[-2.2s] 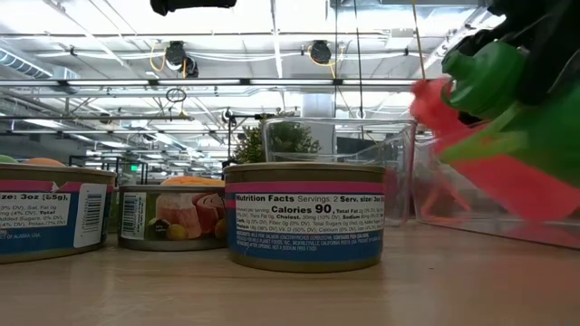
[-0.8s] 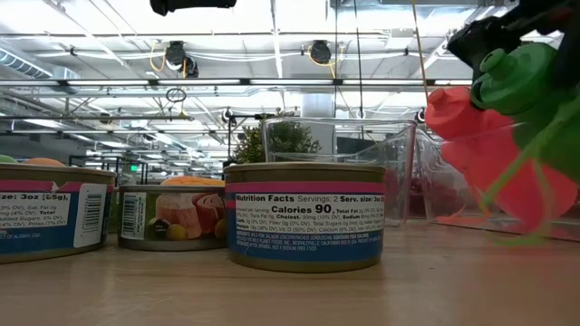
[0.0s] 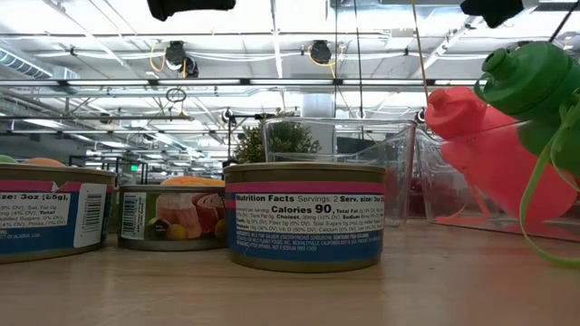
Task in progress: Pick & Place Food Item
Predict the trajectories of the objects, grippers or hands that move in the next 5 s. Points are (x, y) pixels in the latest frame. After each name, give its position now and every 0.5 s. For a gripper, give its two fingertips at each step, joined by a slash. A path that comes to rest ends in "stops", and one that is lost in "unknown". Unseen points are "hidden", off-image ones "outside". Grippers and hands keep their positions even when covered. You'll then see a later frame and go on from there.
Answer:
yellow toy corn: (195, 191) (195, 191) (195, 191) (195, 191) (195, 191) (195, 191) (196, 176) (211, 96) (262, 15) (290, 29) (292, 29)
robot's left gripper: (235, 2)/outside (225, 71)/(233, 36) (198, 139)/(209, 132) (198, 189)/(196, 193) (194, 216)/(193, 225) (199, 210)/(193, 220) (185, 201)/(182, 209) (217, 106)/(217, 99) (265, 29)/(272, 35) (285, 33)/(291, 53) (287, 33)/(293, 54)
robot's right gripper: outside/(464, 10) (469, 23)/(452, 43) (468, 37)/(452, 53) (468, 37)/(452, 52) (468, 37)/(452, 52) (468, 37)/(452, 52) (468, 37)/(452, 52) (467, 36)/(452, 52) (429, 22)/(422, 44) (372, 26)/(372, 49) (336, 6)/(339, 42)

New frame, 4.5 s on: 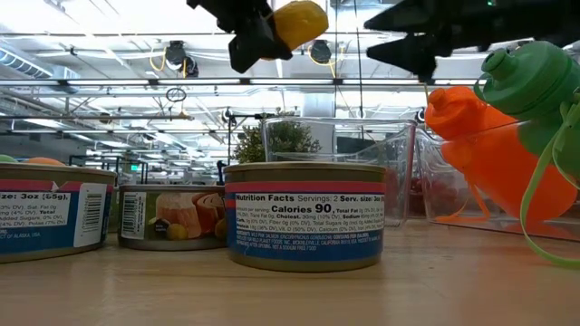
yellow toy corn: (290, 29) (292, 29) (294, 29) (296, 24) (314, 37) (364, 88) (413, 139) (407, 162) (401, 185) (400, 195) (401, 195)
robot's left gripper: (285, 33)/(291, 53) (287, 33)/(293, 54) (287, 34)/(293, 54) (282, 32)/(295, 48) (270, 1)/(296, 16) (236, 5)/outside (202, 42)/(209, 10) (203, 47)/(211, 15) (203, 47)/(211, 16) (203, 50)/(211, 17) (191, 89)/(193, 56)
robot's right gripper: (372, 26)/(372, 49) (336, 6)/(339, 42) (301, 7)/(307, 43) (302, 18)/(305, 40) (312, 40)/(316, 58) (375, 65)/(382, 72) (411, 108)/(420, 110) (411, 114)/(417, 120) (407, 109)/(417, 119) (416, 74)/(417, 96) (423, 60)/(418, 87)

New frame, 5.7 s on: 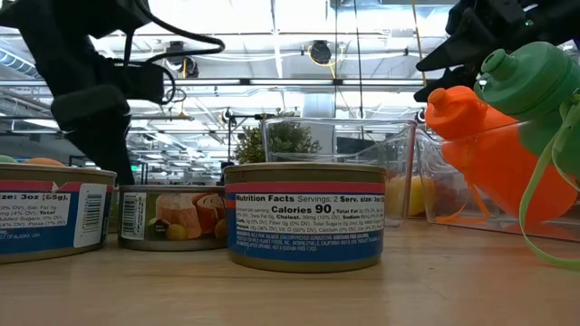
silver tin can: (125, 211) (125, 210) (125, 209) (125, 209) (125, 209) (126, 209) (132, 206) hidden hidden hidden (150, 182)
robot's left gripper: (133, 183)/(133, 186) (122, 187)/(117, 194) (134, 169)/(126, 179) (129, 178)/(117, 182) (138, 179)/(128, 182) (138, 188)/(128, 195) (139, 179)/(137, 194) (136, 185)/(143, 198) (150, 200)/(156, 189) (149, 199)/(151, 194) (142, 196)/(146, 203)

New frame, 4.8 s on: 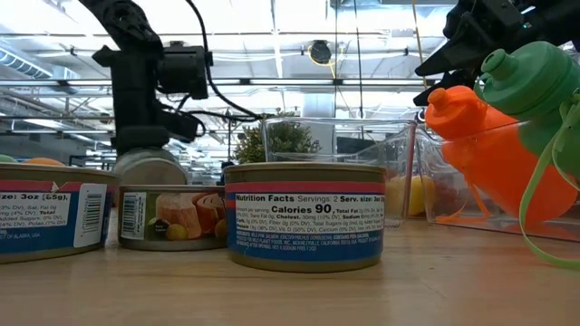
silver tin can: (150, 182) hidden hidden hidden (165, 187) (176, 188) (174, 188) (161, 188) (156, 188) (169, 178) (212, 128)
robot's left gripper: (143, 199)/(146, 203) (142, 191)/(149, 202) (161, 184)/(163, 168) (155, 203)/(160, 194) (150, 206)/(158, 207) (149, 202)/(160, 207) (146, 178)/(160, 187) (167, 143)/(171, 133) (157, 169)/(151, 171) (161, 187)/(156, 191) (198, 167)/(197, 169)

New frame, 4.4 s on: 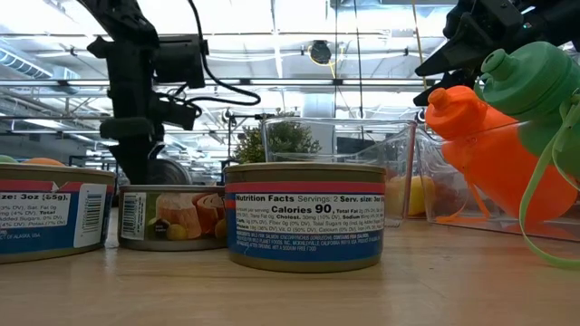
orange water bottle: (505, 156) (505, 156) (505, 156) (505, 156) (507, 156) (509, 155) (512, 155) (517, 155) (522, 154) stops
silver tin can: (160, 188) (203, 138) (246, 87) (302, 110) (311, 138) (312, 151) (314, 164) (324, 172) (337, 178) (337, 182) (333, 182)
robot's left gripper: (154, 188)/(147, 193) (193, 176)/(191, 178) (251, 78)/(251, 82) (305, 96)/(302, 110) (312, 121)/(311, 141) (314, 127)/(314, 143) (311, 126)/(315, 145) (311, 115)/(318, 136) (319, 91)/(328, 89) (287, 58)/(294, 47) (278, 30)/(282, 20)
robot's right gripper: (419, 70)/(417, 95) (419, 70)/(417, 95) (419, 70)/(416, 95) (419, 70)/(417, 95) (420, 71)/(417, 96) (420, 71)/(417, 96) (420, 71)/(417, 96) (420, 71)/(417, 96) (419, 72)/(417, 96) (382, 78)/(380, 100) (344, 139)/(349, 145)

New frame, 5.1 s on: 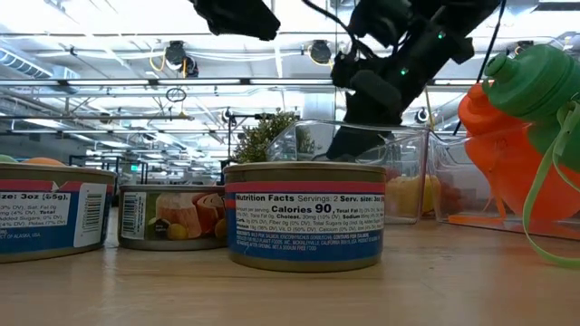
silver tin can: (333, 182) (333, 182) (325, 158) (319, 177) hidden hidden hidden hidden hidden hidden hidden
orange toy fruit: (42, 187) (42, 187) (42, 187) (42, 187) (42, 187) (42, 187) (42, 187) (42, 187) (42, 187) (64, 188) (123, 188)
robot's left gripper: (276, 34)/(279, 25) (273, 44)/(275, 38) (273, 45)/(275, 38) (273, 45)/(275, 37) (272, 45)/(274, 40) (258, 38)/(259, 31) (142, 75)/(147, 64) (2, 122)/(20, 123) outside/(1, 152) outside (90, 173)/(101, 176)
robot's right gripper: (343, 146)/(349, 152) (348, 151)/(350, 153) (341, 134)/(340, 130) (350, 151)/(341, 135) (349, 145)/(339, 138) (397, 25)/(384, 54) (444, 15)/(421, 45) stops

